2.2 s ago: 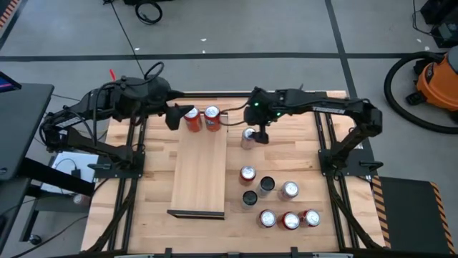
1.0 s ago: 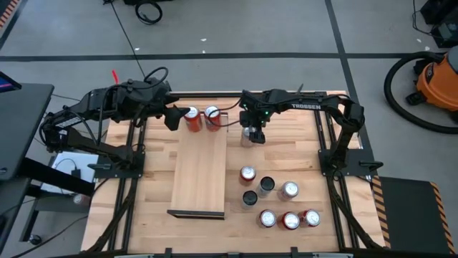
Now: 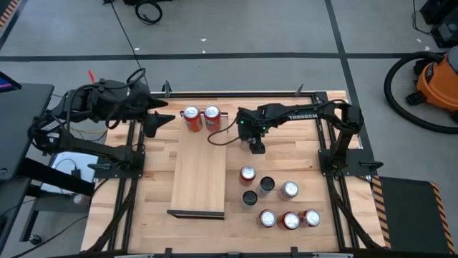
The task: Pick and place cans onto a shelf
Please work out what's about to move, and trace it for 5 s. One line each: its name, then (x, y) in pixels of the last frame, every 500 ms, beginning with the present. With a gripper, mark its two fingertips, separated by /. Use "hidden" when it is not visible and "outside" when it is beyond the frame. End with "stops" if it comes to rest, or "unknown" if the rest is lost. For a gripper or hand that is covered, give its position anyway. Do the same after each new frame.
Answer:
silver soda can: (248, 140) (248, 139) (243, 133) (244, 142) (234, 139) (223, 134) (215, 141) (217, 145) (214, 147) stops
robot's left gripper: (167, 104)/(175, 117) (165, 109)/(172, 122) (165, 109)/(172, 122) (166, 109)/(172, 121) (166, 115)/(169, 131) (168, 120)/(169, 137) (172, 136)/(172, 151) (183, 142)/(185, 159) (201, 145)/(205, 161) (209, 146)/(214, 162) (206, 148)/(211, 162)
robot's right gripper: (251, 148)/(249, 133) (251, 145)/(249, 132) (247, 140)/(244, 125) (248, 147)/(244, 132) (235, 146)/(237, 130) (222, 139)/(228, 125) (217, 147)/(220, 132) (220, 150)/(221, 134) (220, 155)/(218, 138) (215, 155)/(213, 138) (213, 158)/(211, 142)

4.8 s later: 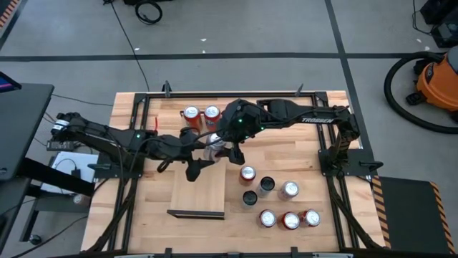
silver soda can: (214, 147) (210, 151) (210, 150) (213, 150) (215, 144) (217, 138) (215, 139) (215, 138) (214, 138) (212, 135) (210, 134)
robot's left gripper: (210, 147)/(214, 161) (204, 148)/(208, 162) (203, 150)/(208, 163) (202, 151)/(207, 164) (191, 146)/(193, 159) (184, 142)/(187, 154) stops
robot's right gripper: (214, 155)/(213, 138) (211, 158)/(210, 141) (212, 158)/(211, 142) (214, 158)/(214, 142) (216, 152)/(216, 136) (216, 147)/(217, 130) (209, 142)/(211, 124) (225, 140)/(227, 121) (223, 154)/(226, 137) (220, 139)/(224, 129) (234, 141)/(236, 131)

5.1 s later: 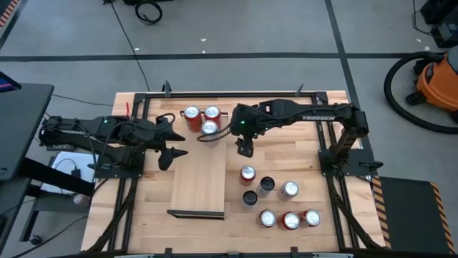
silver soda can: (210, 134) (210, 134) (210, 134) (209, 134) (203, 136) (194, 137) stops
robot's left gripper: (184, 140)/(187, 152) (185, 137)/(187, 151) (193, 136)/(196, 150) (198, 130)/(204, 143) (193, 133)/(198, 145) (180, 132)/(185, 145) (175, 128)/(179, 141) (172, 118)/(175, 133) (172, 117)/(175, 133) (171, 115)/(175, 130) (171, 113)/(175, 129)
robot's right gripper: (236, 144)/(238, 134) (259, 165)/(260, 151) (227, 142)/(229, 127) (218, 141)/(222, 128) (211, 147)/(213, 134) (201, 148)/(203, 136) (207, 146)/(210, 133) (251, 156)/(252, 141) (281, 179)/(282, 162) (293, 200)/(291, 181) (292, 198)/(290, 178)

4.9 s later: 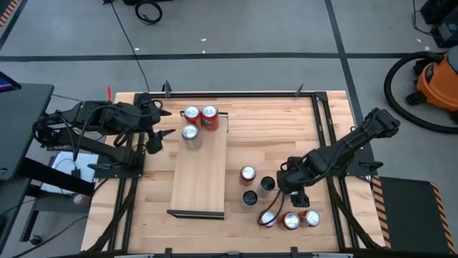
silver soda can: (288, 191) hidden hidden hidden hidden hidden (221, 138) (223, 132) (226, 128) (228, 125) (217, 133)
robot's left gripper: (171, 114)/(175, 130) (168, 107)/(173, 123) (168, 98)/(175, 112) (170, 103)/(174, 118) (170, 104)/(174, 118) (163, 115)/(167, 128) (163, 119)/(166, 132) (182, 123)/(184, 136) (210, 128)/(214, 142) (216, 131)/(220, 146) (186, 121)/(188, 136)
robot's right gripper: (292, 199)/(290, 178) (288, 198)/(286, 180) (281, 185)/(282, 170) (278, 169)/(279, 154) (258, 150)/(260, 135) (230, 141)/(231, 125) (221, 142)/(223, 127) (221, 141)/(223, 125) (227, 132)/(227, 116) (221, 130)/(220, 115) (210, 135)/(212, 120)

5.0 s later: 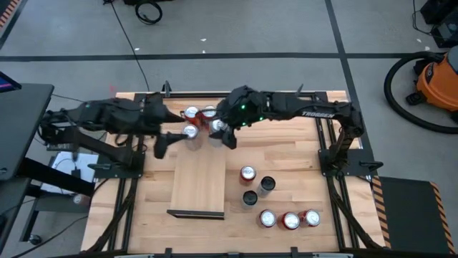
robot's left gripper: (186, 121)/(188, 136) (169, 118)/(171, 132) (168, 117)/(170, 132) (165, 118)/(167, 133) (163, 122)/(165, 137) (164, 121)/(166, 136) (166, 120)/(168, 134) (169, 118)/(173, 129) (171, 118)/(176, 127) stops
robot's right gripper: (210, 135)/(212, 120) (208, 140)/(211, 125) (206, 143)/(209, 126) (207, 131)/(211, 111) (231, 145)/(234, 126) (235, 157)/(238, 138) (238, 150)/(239, 133) (243, 136)/(241, 120) (246, 138)/(242, 122) (252, 151)/(246, 136) (251, 154)/(247, 137)

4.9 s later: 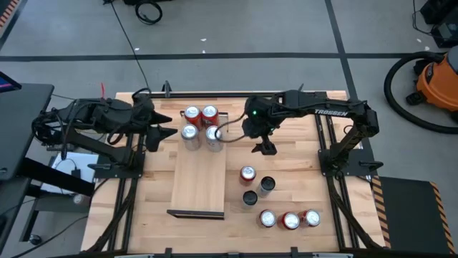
robot's left gripper: (172, 120)/(178, 130) (170, 118)/(175, 132) (167, 121)/(171, 138) (163, 121)/(166, 138) (163, 121)/(166, 138) (163, 120)/(166, 138) (163, 119)/(166, 138) (160, 118)/(163, 137) (159, 118)/(162, 137) (159, 117)/(163, 136) (159, 115)/(164, 133)
robot's right gripper: (252, 153)/(247, 137) (246, 153)/(244, 136) (246, 163)/(243, 144) (248, 165)/(246, 147) (251, 167)/(248, 148) (260, 173)/(259, 153) (266, 192)/(267, 172) (261, 186)/(272, 171) (259, 189)/(272, 176) (263, 189)/(274, 178) (271, 190)/(268, 176)

